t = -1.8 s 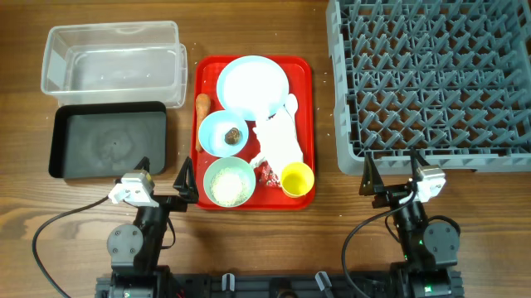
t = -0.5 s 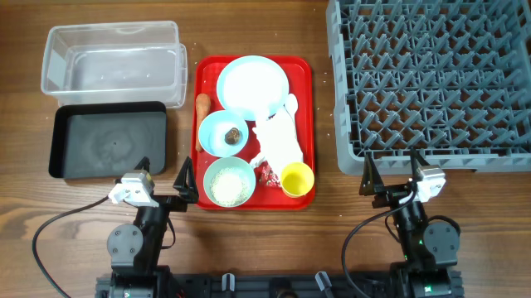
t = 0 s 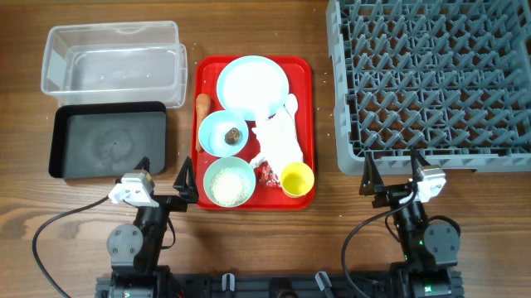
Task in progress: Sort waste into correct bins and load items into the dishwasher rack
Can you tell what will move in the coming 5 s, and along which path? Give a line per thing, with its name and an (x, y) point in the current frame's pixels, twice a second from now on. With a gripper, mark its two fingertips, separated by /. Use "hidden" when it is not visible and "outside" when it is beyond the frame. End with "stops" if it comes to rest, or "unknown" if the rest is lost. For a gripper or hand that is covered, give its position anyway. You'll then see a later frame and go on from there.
light blue bowl: (223, 133) (223, 133) (223, 133) (223, 133) (223, 132) (218, 119) (146, 128) (89, 134) (109, 112) (203, 123) (230, 130)
brown food scrap: (232, 136) (232, 136) (232, 136) (232, 136) (232, 134) (226, 122) hidden hidden (64, 161) stops
robot's left gripper: (149, 158)/(188, 158) (127, 139)/(173, 142) (174, 58)/(221, 61) (237, 127)/(262, 126) (239, 126)/(250, 126) (241, 115)/(241, 115) (136, 109)/(136, 109) (73, 120)/(73, 120) (102, 102)/(102, 102) (236, 120)/(236, 120) (233, 123)/(254, 125)
robot's right gripper: (368, 154)/(410, 150) (398, 141)/(456, 128) (362, 63)/(410, 49) (334, 79)/(362, 72) (335, 85)/(361, 80) (335, 86)/(361, 81) (335, 86)/(361, 82) (335, 88)/(361, 85) (335, 89)/(362, 85) (335, 90)/(362, 87) (330, 81)/(355, 78)

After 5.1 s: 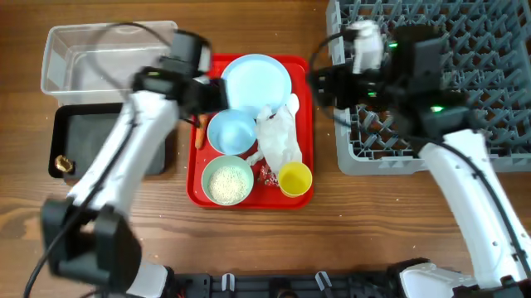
light blue bowl: (231, 132) (237, 132) (239, 133) (245, 134) (249, 134) (246, 135) (236, 132) (281, 100) (340, 61) (398, 22) (384, 31)
robot's left gripper: (209, 107)/(233, 104) (147, 103)/(177, 88) (145, 105)/(177, 90) (145, 106)/(176, 90) (141, 108)/(173, 92) (140, 108)/(173, 92) (138, 108)/(171, 92) (136, 109)/(173, 91) (135, 110)/(174, 90) (135, 105)/(174, 86) (135, 105)/(174, 86)
robot's right gripper: (308, 77)/(332, 71) (236, 134)/(254, 131) (235, 118)/(257, 114) (248, 120)/(261, 118) (248, 121)/(269, 119) (250, 122)/(270, 119) (258, 122)/(260, 122) (276, 74)/(277, 74) outside (404, 6)/(405, 6) (379, 11)/(379, 11)

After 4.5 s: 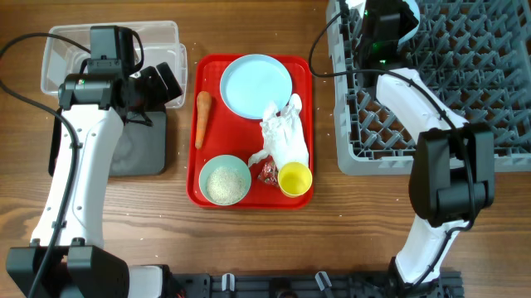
light blue bowl: (398, 22) (384, 31) (369, 40) (358, 47) stops
crumpled white napkin: (283, 138) (283, 138) (283, 138) (283, 138) (283, 138) (283, 136) (281, 123) (180, 72) (116, 61) stops
red wrapper: (268, 173) (268, 173) (268, 173) (268, 173) (268, 173) (268, 169) (268, 150) (178, 96) (140, 76) hidden hidden
robot's left gripper: (135, 105)/(174, 86) (135, 105)/(174, 86) (135, 105)/(174, 85) (135, 110)/(174, 90) (238, 122)/(275, 120) (273, 142)/(289, 138) (278, 130)/(278, 130) (171, 62)/(171, 62) (106, 63)/(131, 36) (113, 50)/(149, 30) (214, 100)/(252, 100)
robot's right gripper: (404, 6)/(405, 6) (379, 11)/(379, 11) (334, 18)/outside (265, 97)/(295, 74) (372, 42)/(415, 46) (369, 53)/(410, 57) (368, 56)/(411, 57) (369, 56)/(412, 57) (367, 58)/(409, 59) stops

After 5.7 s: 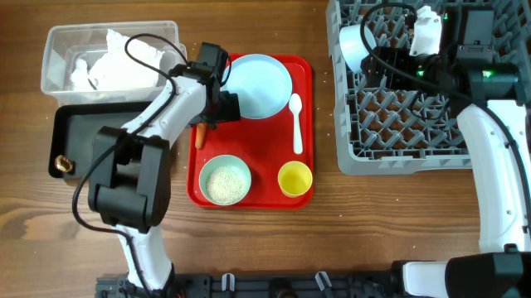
carrot: (202, 118) (211, 124) (186, 107) (108, 143) (121, 150) stops
green bowl: (225, 180) (225, 180) (225, 180) (225, 180) (225, 180) (225, 180) (223, 181) (195, 165) (150, 137) (132, 122) (138, 119)
white rice: (225, 185) (225, 185) (225, 185) (225, 185) (225, 185) (225, 185) (223, 186) (194, 171) (147, 143) (128, 131) (137, 139)
robot's left gripper: (198, 120)/(232, 116) (210, 121)/(221, 120) (180, 88)/(187, 86) (105, 148)/(113, 139) (148, 118)/(181, 104) (231, 188)/(261, 194) (244, 192)/(251, 193) (246, 158)/(246, 158) (172, 125)/(172, 125) (136, 103)/(136, 103) (138, 104)/(138, 104)

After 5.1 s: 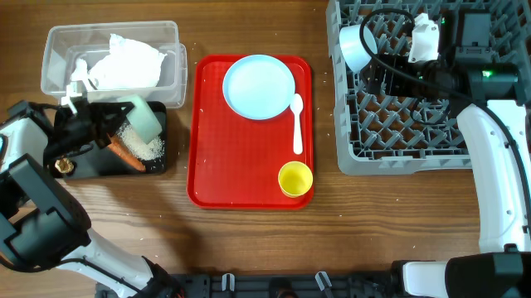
green bowl: (139, 119) (120, 118) (125, 117) (179, 108) (217, 131) (232, 146) (235, 147) (235, 143) (235, 136) (251, 116) hidden
robot's left gripper: (134, 105)/(134, 105) (101, 104)/(101, 104) (111, 103)/(111, 103) (151, 98)/(151, 98) (242, 127)/(242, 127) (249, 143)/(259, 144) (258, 138)/(281, 139) (205, 106)/(243, 99) (144, 109)/(181, 89) (139, 110)/(176, 90) (138, 108)/(176, 88)
robot's right gripper: (362, 74)/(402, 77) (361, 75)/(402, 79) (362, 73)/(402, 76) (362, 72)/(403, 76) (362, 73)/(402, 76) (362, 73)/(402, 76) (362, 72)/(402, 76) (331, 67)/(366, 70) (240, 137)/(266, 138) (263, 116)/(263, 116) (443, 61)/(443, 61)

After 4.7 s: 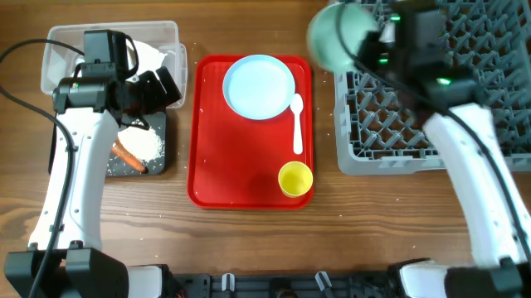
green bowl: (342, 37) hidden (404, 74) (396, 78) (372, 94) (367, 99) hidden (366, 99) stops
yellow cup: (295, 179) (295, 179) (295, 179) (295, 179) (295, 179) (295, 179) (295, 179) (295, 179) (293, 180) (261, 101) (253, 73)
robot's left gripper: (138, 110)/(176, 90) (138, 108)/(176, 88) (138, 107)/(176, 87) (138, 107)/(176, 87) (138, 107)/(176, 87) (137, 108)/(175, 88) (138, 108)/(175, 88) (224, 134)/(263, 143) (272, 171)/(290, 182) (248, 115)/(248, 115) (241, 71)/(241, 71)
robot's right gripper: (373, 44)/(373, 44) (433, 66)/(433, 66) (417, 55)/(418, 55) (401, 62)/(401, 62) (362, 81)/(379, 45) (337, 30)/(370, 9) (289, 131)/(322, 110) (335, 106)/(363, 106) (355, 101)/(384, 104) (336, 82)/(363, 84) (267, 76)/(280, 58)

